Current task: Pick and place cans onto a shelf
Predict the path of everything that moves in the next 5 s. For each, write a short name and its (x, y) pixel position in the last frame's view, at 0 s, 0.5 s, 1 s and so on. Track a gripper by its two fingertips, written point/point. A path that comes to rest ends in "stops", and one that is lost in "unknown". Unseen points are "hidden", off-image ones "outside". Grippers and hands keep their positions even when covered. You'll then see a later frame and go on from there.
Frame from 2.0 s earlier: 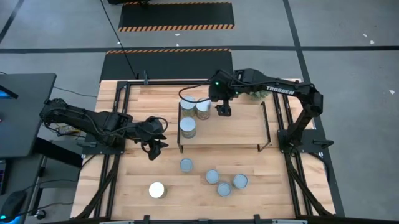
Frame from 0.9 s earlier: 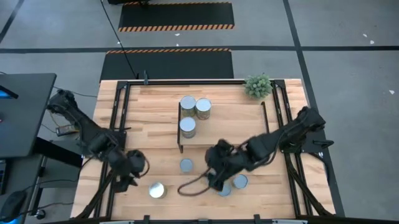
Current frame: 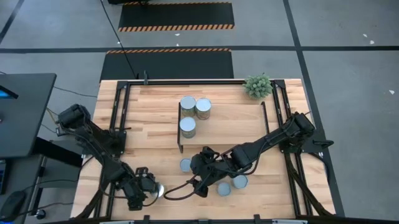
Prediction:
tall can with shiny lid: (158, 190) (174, 188) (195, 182) (195, 181) (195, 181) (195, 181) (195, 180) (195, 178) hidden hidden hidden
robot's left gripper: (148, 190)/(147, 198) (167, 186)/(168, 194) (185, 178)/(186, 184) (179, 179)/(179, 185) (168, 175)/(169, 182) (167, 173)/(167, 180) stops
robot's right gripper: (187, 182)/(191, 165) (199, 189)/(202, 172) (204, 191)/(204, 174) (196, 188)/(197, 169) (191, 186)/(191, 168) (193, 189)/(191, 171) (194, 189)/(191, 171) (191, 186)/(187, 169) (185, 184)/(182, 165) (183, 192)/(180, 174) (190, 185)/(187, 168)

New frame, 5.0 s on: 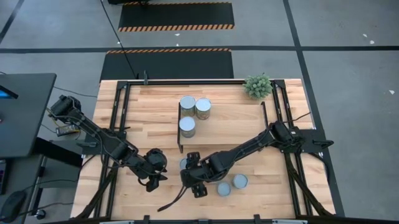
robot's right gripper: (190, 185)/(187, 168) (194, 184)/(193, 168) (191, 187)/(191, 172) (201, 165)/(201, 150) (201, 139)/(202, 123) (202, 135)/(203, 121) (202, 135)/(204, 118) (201, 133)/(203, 116) (203, 131)/(207, 113) (214, 135)/(217, 119) (211, 129)/(216, 115)

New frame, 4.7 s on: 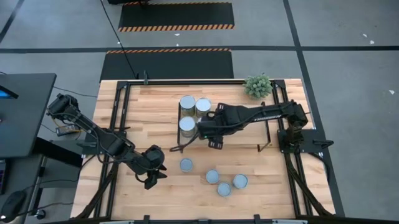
short silver can: (240, 182) (240, 182) (240, 182) (240, 182) (240, 182) (240, 182) hidden hidden hidden (224, 130) (223, 130)
robot's right gripper: (213, 133)/(217, 118) (214, 131)/(218, 117) (214, 155)/(219, 140) (223, 175)/(229, 163) (229, 185)/(238, 171) (236, 189)/(246, 176) (237, 188)/(242, 178) (238, 180)/(236, 165) (234, 155)/(231, 141) (231, 139)/(227, 126) (228, 138)/(224, 125)

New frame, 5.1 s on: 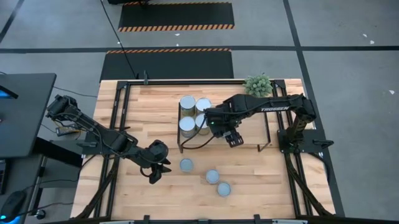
robot's left gripper: (170, 164)/(171, 170) (170, 165)/(171, 172) (170, 166)/(170, 173) (169, 167)/(170, 173) (169, 166)/(170, 173) (170, 166)/(170, 173) (169, 168)/(169, 175) (167, 167)/(167, 175) (164, 169)/(163, 179) (160, 173)/(160, 181) (160, 174)/(160, 181)
robot's right gripper: (227, 138)/(223, 125) (228, 137)/(223, 121) (230, 133)/(228, 116) (236, 132)/(240, 117) (227, 125)/(233, 112) (225, 124)/(231, 110) (230, 131)/(235, 117) (222, 156)/(228, 142) (203, 181)/(206, 164) (203, 184)/(204, 166) (211, 185)/(210, 167)

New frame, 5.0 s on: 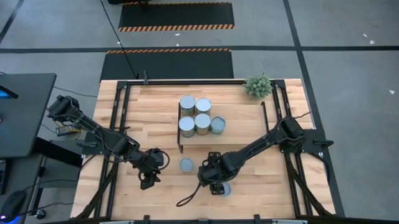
robot's right gripper: (211, 185)/(210, 167) (211, 185)/(210, 171) (208, 185)/(207, 171) (209, 143)/(212, 129) (228, 115)/(233, 103) (226, 112)/(233, 102) (232, 120)/(239, 111) (234, 134)/(240, 124) (228, 138)/(234, 127) stops

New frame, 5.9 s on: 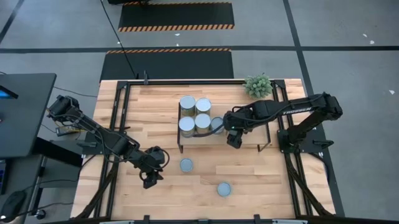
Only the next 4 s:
short silver can: (186, 166) (186, 166) (186, 166) (186, 166) (186, 166) (186, 166) (187, 172) stops
robot's left gripper: (162, 171)/(163, 179) (165, 164)/(166, 175) (174, 164)/(174, 177) (176, 164)/(176, 177) (180, 169)/(180, 182) (187, 166)/(185, 176) (187, 174)/(184, 183) (184, 182)/(181, 189) (171, 184)/(169, 191)
robot's right gripper: (229, 139)/(236, 125) (229, 138)/(237, 123) (235, 148)/(244, 133) (222, 173)/(229, 156) (211, 187)/(217, 170) (211, 181)/(217, 166) (211, 183)/(218, 167) (204, 189)/(209, 172) (190, 194)/(192, 176)

